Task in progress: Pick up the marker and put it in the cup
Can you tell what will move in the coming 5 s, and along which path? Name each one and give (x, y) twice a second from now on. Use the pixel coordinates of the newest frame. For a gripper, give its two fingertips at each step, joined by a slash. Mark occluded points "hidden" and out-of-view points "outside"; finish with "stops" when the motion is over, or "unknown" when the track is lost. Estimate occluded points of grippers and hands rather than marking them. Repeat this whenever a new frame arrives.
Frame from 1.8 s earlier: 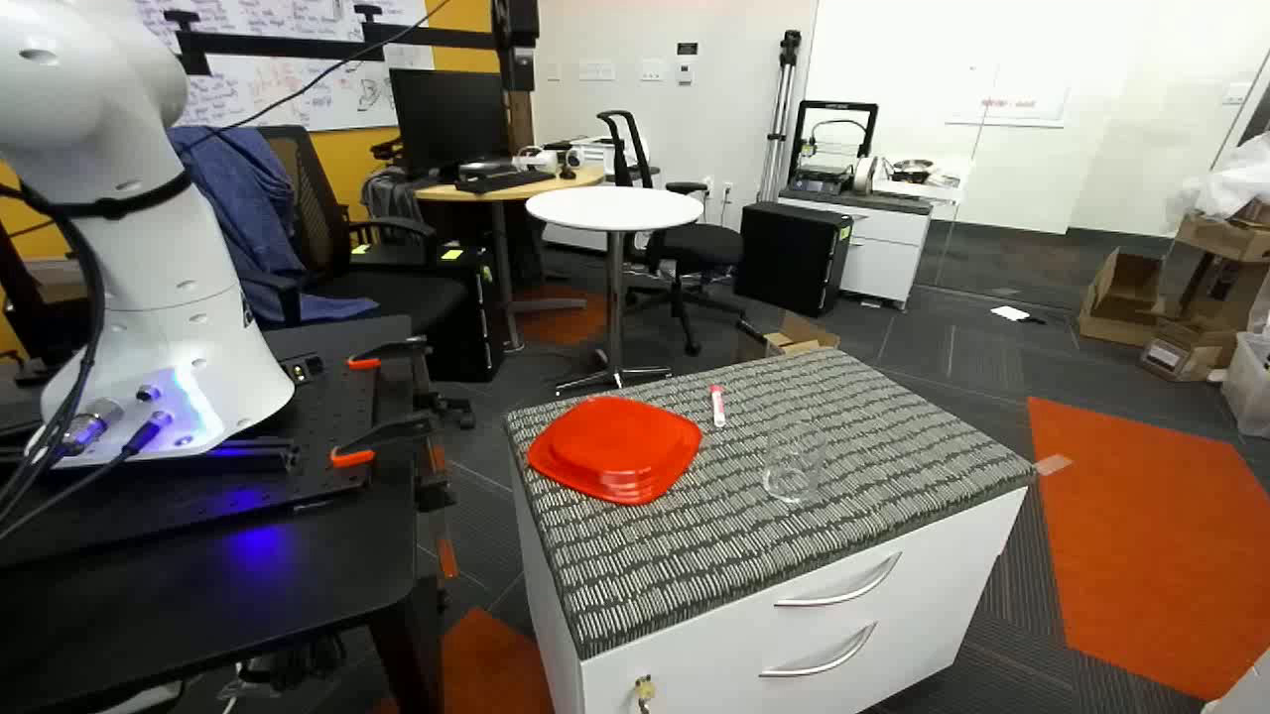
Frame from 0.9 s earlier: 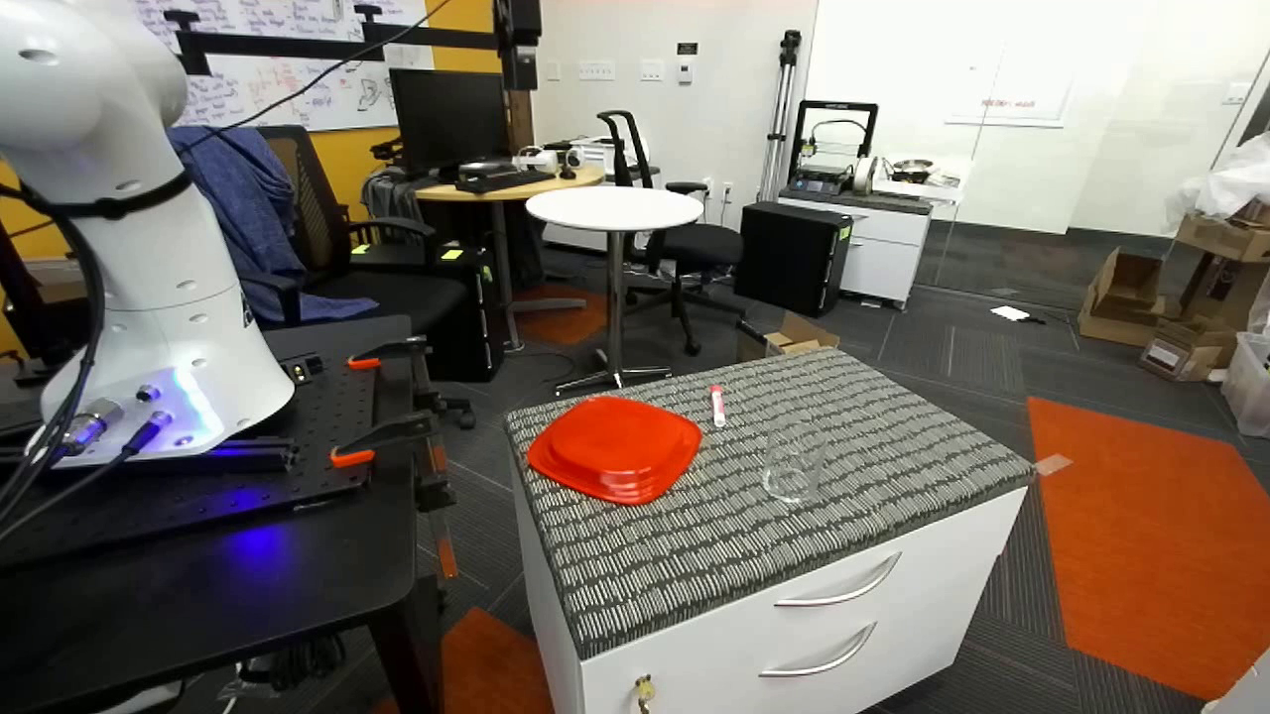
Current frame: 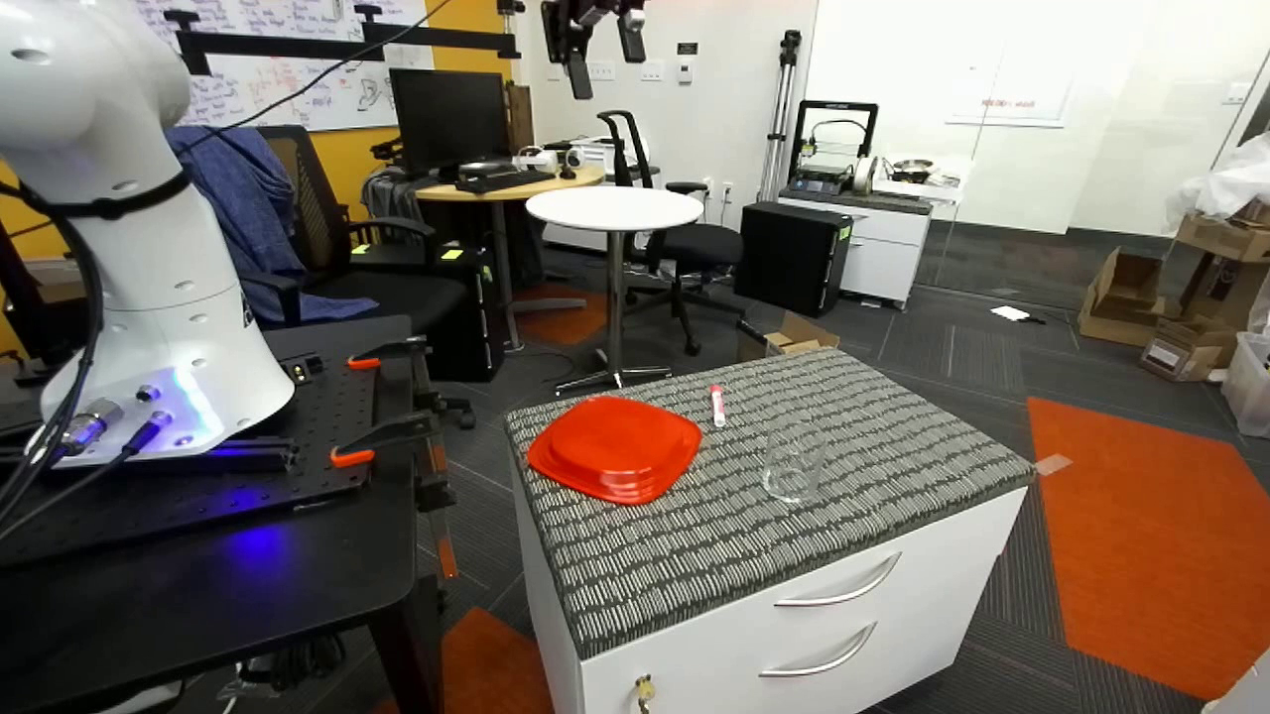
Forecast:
gripper: (639, 64)/(589, 97) (702, 102)/(632, 131) (729, 149)/(663, 174) (732, 212)/(669, 229) (737, 232)/(675, 246) (740, 242)/(677, 254) (749, 276)/(687, 287) (744, 306)/(689, 314) (742, 335)/(690, 339) (751, 362)/(701, 364) (749, 382)/(700, 380)

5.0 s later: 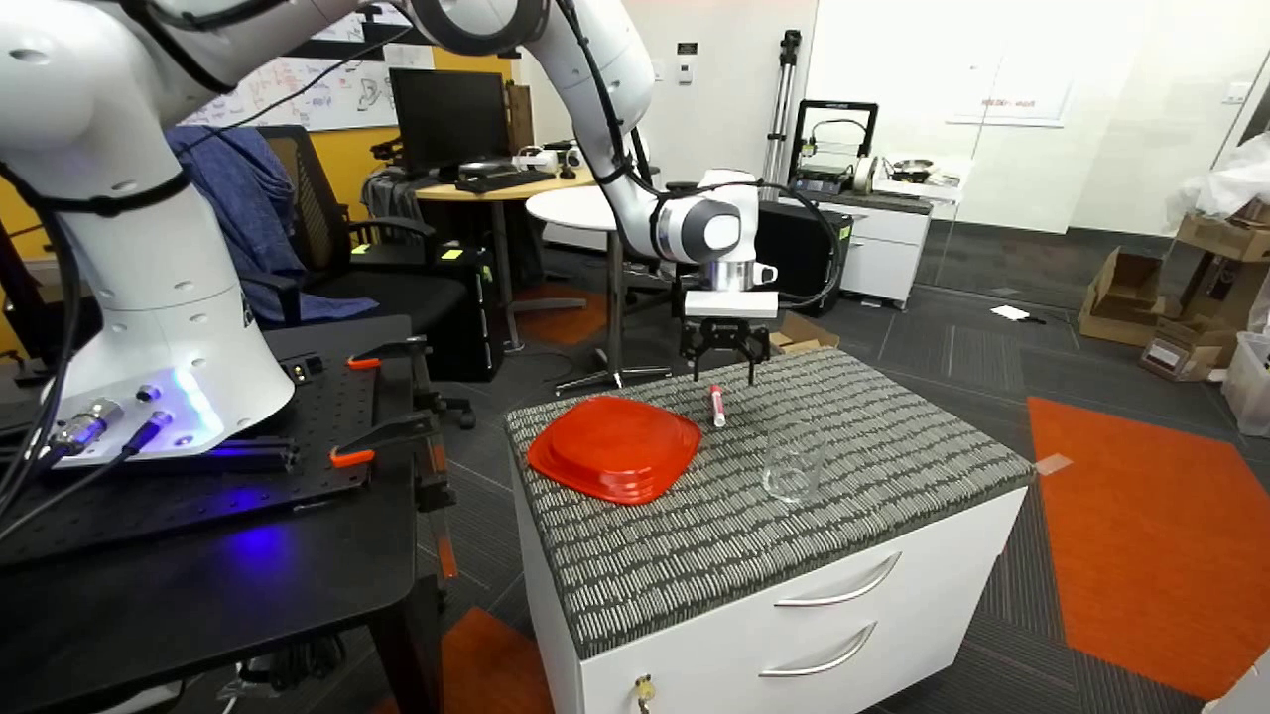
red and white marker: (716, 405) (716, 405) (716, 405) (716, 405) (716, 404) (714, 403) (713, 401) (717, 392) (724, 377) (732, 362) (747, 360)
gripper: (749, 382)/(700, 380) (751, 394)/(702, 391) (750, 400)/(701, 396) (752, 402)/(703, 399) (742, 404)/(694, 402) (732, 411)/(697, 410) (717, 412)/(707, 412) (723, 407)/(712, 407) (736, 386)/(726, 387) (743, 368)/(733, 369) (770, 357)/(759, 359)

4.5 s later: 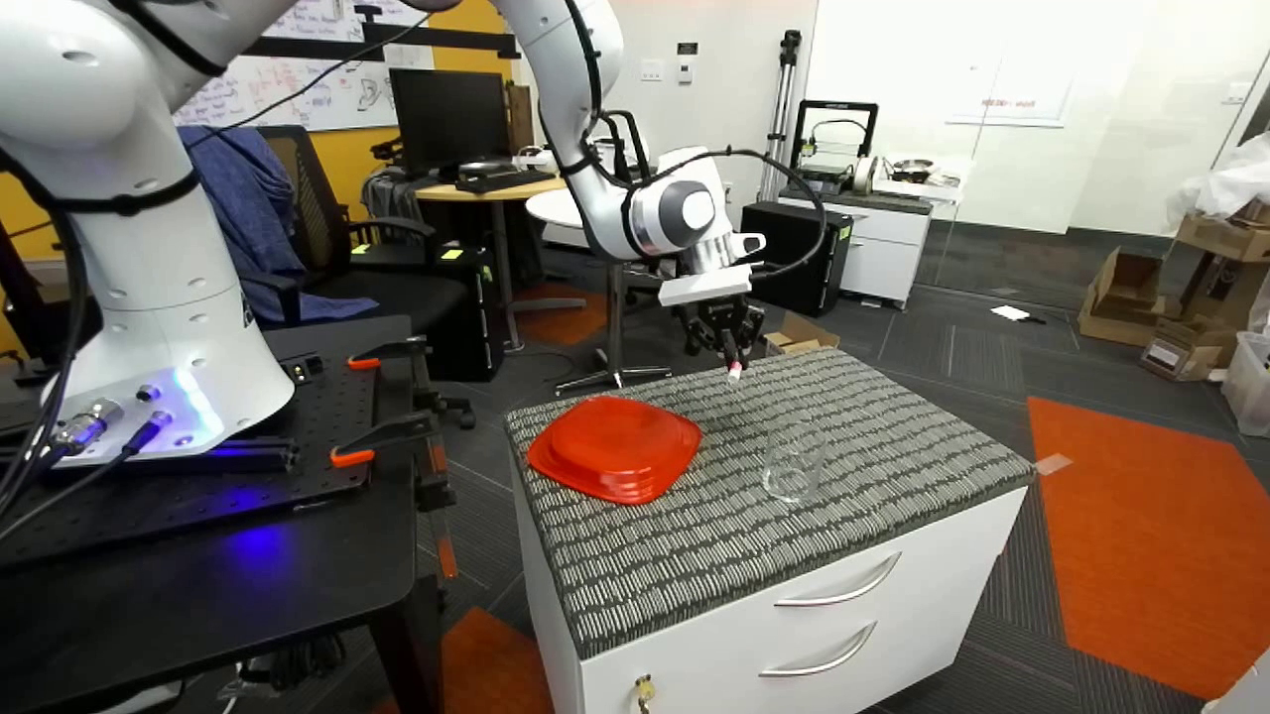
red and white marker: (732, 361) (748, 360) (763, 360) (775, 357) (786, 363) (796, 369) (797, 380) (799, 390) (798, 407) (794, 434) (792, 455)
gripper: (744, 367)/(734, 368) (772, 357)/(761, 359) (781, 369)/(769, 372) (785, 362)/(772, 367) (785, 362)/(770, 366) (812, 373)/(797, 378) (821, 392)/(806, 396) (813, 395)/(799, 398) (812, 401)/(797, 403) (806, 416)/(792, 418) (812, 416)/(777, 419)

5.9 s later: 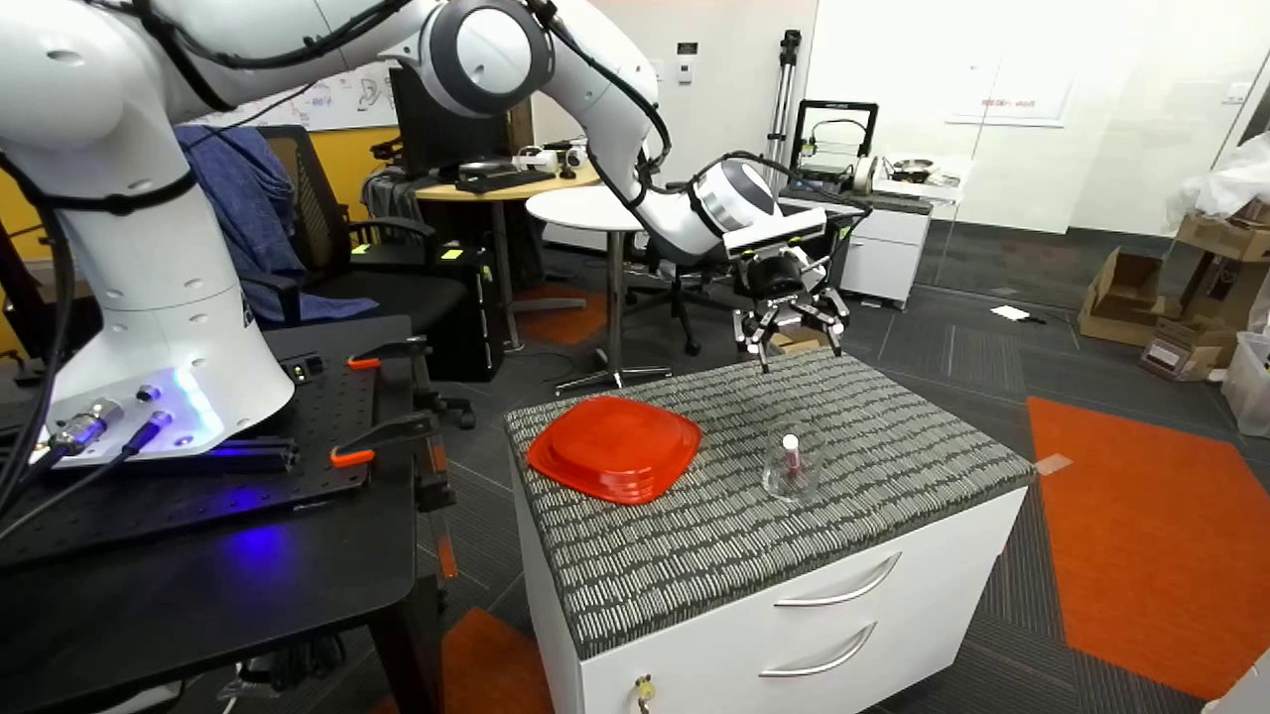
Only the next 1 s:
gripper: (836, 356)/(770, 371) (800, 338)/(740, 351) (790, 340)/(740, 347)

